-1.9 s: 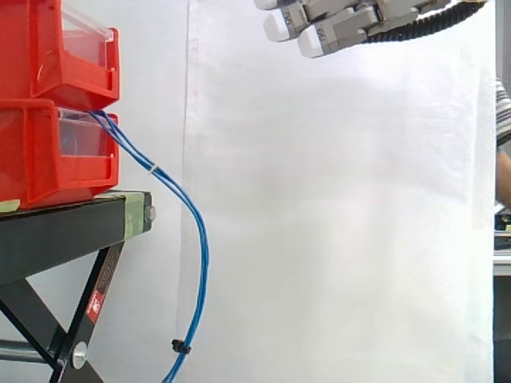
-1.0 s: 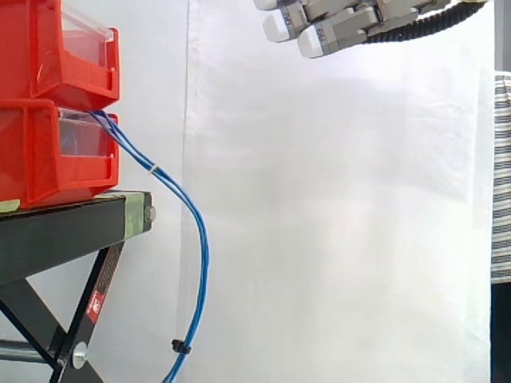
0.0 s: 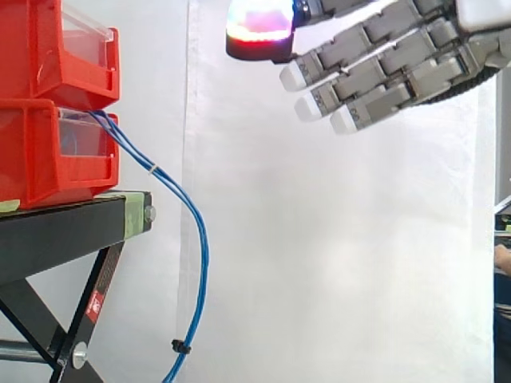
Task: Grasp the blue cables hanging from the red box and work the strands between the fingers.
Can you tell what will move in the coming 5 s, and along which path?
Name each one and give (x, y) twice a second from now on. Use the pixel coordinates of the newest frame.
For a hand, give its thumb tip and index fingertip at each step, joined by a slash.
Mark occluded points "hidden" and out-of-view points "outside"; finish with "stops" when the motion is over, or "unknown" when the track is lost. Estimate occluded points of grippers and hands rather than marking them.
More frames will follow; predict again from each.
five-fingered robot hand: (359, 0)/(230, 26) (383, 0)/(265, 117) (393, 24)/(286, 158) (355, 114)/(267, 233) (323, 117)/(242, 228) (274, 113)/(197, 223) (251, 111)/(180, 219) (246, 120)/(182, 225) (224, 160)/(164, 256) (211, 171)/(154, 264) (193, 201)/(137, 291)

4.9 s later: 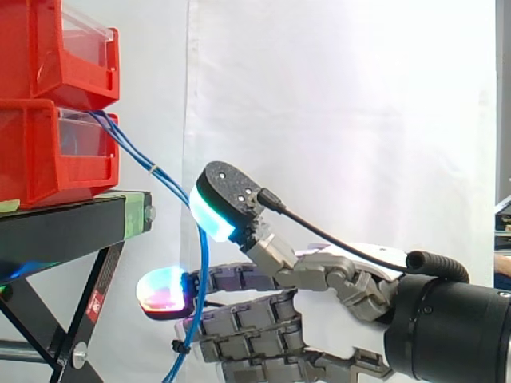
blue cable bundle: (182, 231) (182, 231) (182, 231) (183, 231) (194, 232) (211, 234) (219, 235) (223, 234) (227, 232) (234, 228) (248, 222)
five-fingered robot hand: (194, 203)/(139, 292) (190, 193)/(130, 285) (183, 173)/(113, 272) (172, 171)/(104, 270) (164, 180)/(102, 277) (159, 186)/(99, 281) (157, 185)/(95, 285) (159, 179)/(92, 287) (161, 171)/(93, 285) (163, 163)/(106, 278) (175, 147)/(126, 259)

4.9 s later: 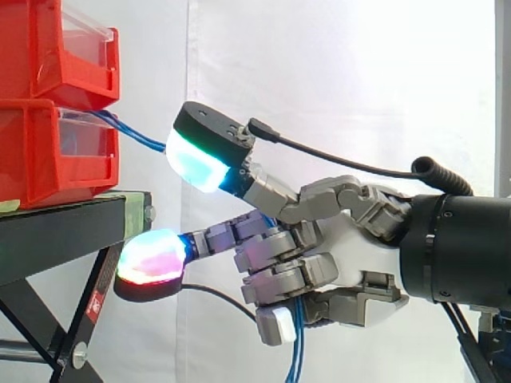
blue cable bundle: (246, 223) (258, 218) (268, 215) (268, 215) (268, 215) (267, 215) (267, 214) (269, 204) (272, 193) (272, 185) (270, 182)
five-fingered robot hand: (170, 150)/(121, 261) (196, 137)/(142, 251) (216, 127)/(159, 243) (216, 127)/(158, 243) (216, 127)/(158, 243) (216, 126)/(156, 243) (216, 125)/(157, 241) (225, 94)/(166, 207) (233, 67)/(178, 173) (234, 53)/(182, 153) (232, 53)/(184, 147)

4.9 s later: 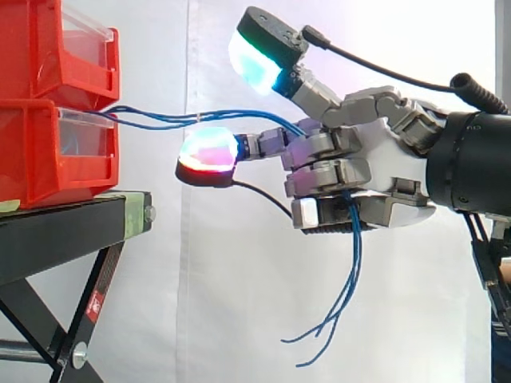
blue cable bundle: (271, 183) (268, 181) (266, 178) (264, 179) (263, 182) (263, 185) (266, 190) (268, 194) (270, 197) stops
five-fingered robot hand: (233, 52)/(183, 150) (225, 58)/(190, 137) (217, 65)/(196, 124) (210, 74)/(200, 118) (205, 88)/(200, 122) (201, 91)/(197, 125) (203, 102)/(193, 135) (204, 111)/(189, 141) (205, 116)/(186, 144) (205, 120)/(183, 147) (205, 120)/(183, 147)

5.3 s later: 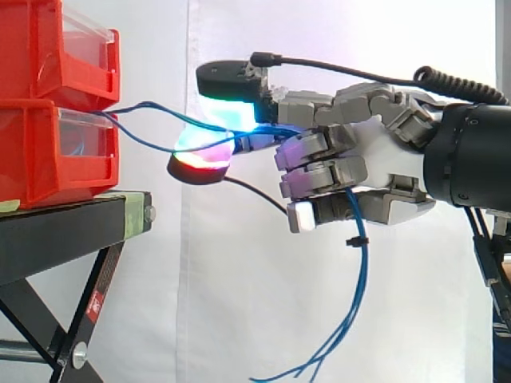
five-fingered robot hand: (204, 114)/(180, 144) (200, 124)/(180, 145) (202, 127)/(179, 146) (204, 129)/(179, 147) (205, 128)/(178, 148) (205, 127)/(177, 149) (207, 130)/(177, 150) (208, 131)/(177, 150) (209, 133)/(178, 151) (208, 125)/(172, 150) (209, 134)/(172, 152)

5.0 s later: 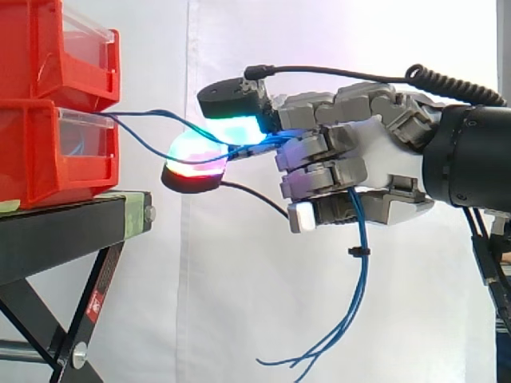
blue cable bundle: (270, 203) (267, 207) (265, 217) (261, 216) (261, 215) (265, 213) (267, 198) (270, 191) (275, 191) stops
five-fingered robot hand: (209, 134)/(172, 152) (205, 141)/(175, 163) (204, 152)/(172, 176) (210, 129)/(181, 179) (215, 124)/(189, 182) (223, 132)/(199, 181) (219, 120)/(196, 160) (217, 120)/(195, 151) (221, 132)/(197, 154) (222, 135)/(194, 155) (221, 135)/(190, 155)

